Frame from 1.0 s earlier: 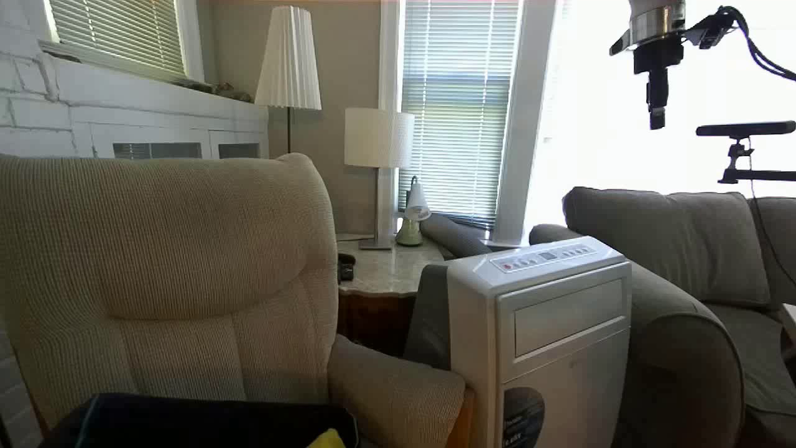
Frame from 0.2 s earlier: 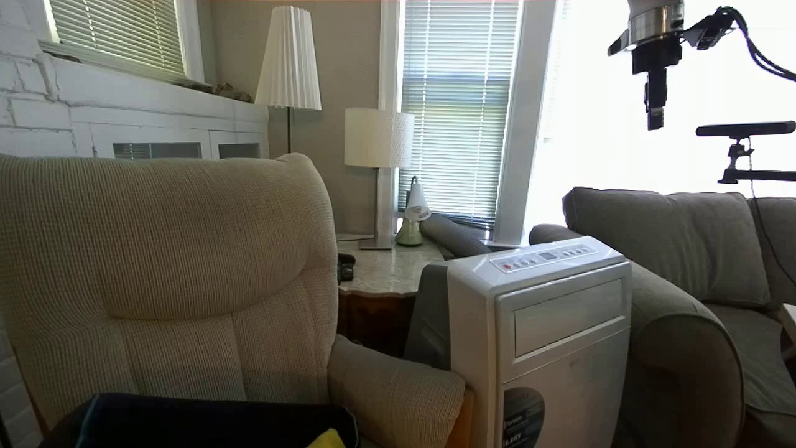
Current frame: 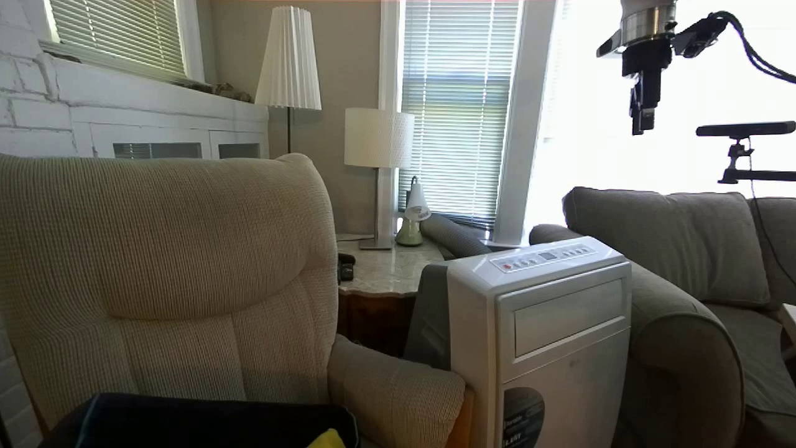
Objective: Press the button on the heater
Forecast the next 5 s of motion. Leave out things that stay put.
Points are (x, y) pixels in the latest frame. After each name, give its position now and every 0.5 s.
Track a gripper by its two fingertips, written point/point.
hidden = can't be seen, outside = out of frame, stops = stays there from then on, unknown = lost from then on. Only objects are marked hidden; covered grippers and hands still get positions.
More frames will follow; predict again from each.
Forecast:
gripper: (640, 134)/(648, 131) (600, 144)/(622, 137) (568, 158)/(598, 157) (543, 178)/(572, 183) (542, 179)/(571, 185) (534, 201)/(556, 206) (525, 220)/(530, 222) (517, 238)/(518, 238) (513, 251)/(513, 251) (512, 257)/(512, 258) (511, 259)/(512, 259)

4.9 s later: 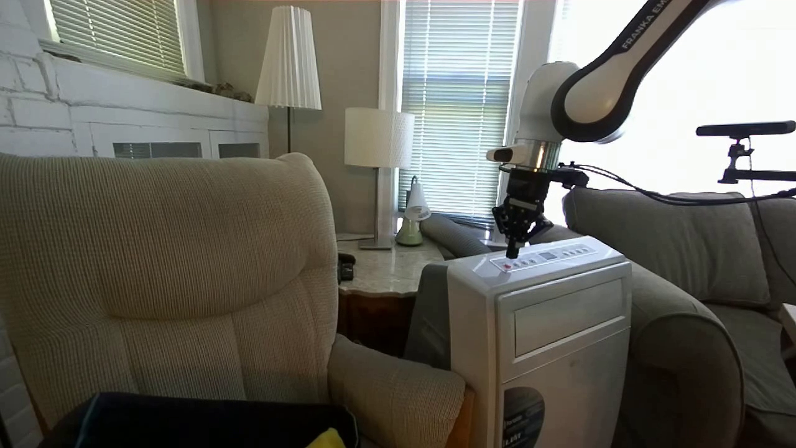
gripper: (511, 259)/(512, 259) (513, 262)/(513, 262) (511, 262)/(511, 262) (511, 263)/(511, 263) (511, 265)/(511, 265) (509, 263)/(510, 264) (531, 222)/(550, 226) (546, 181)/(569, 182) (567, 162)/(577, 162) stops

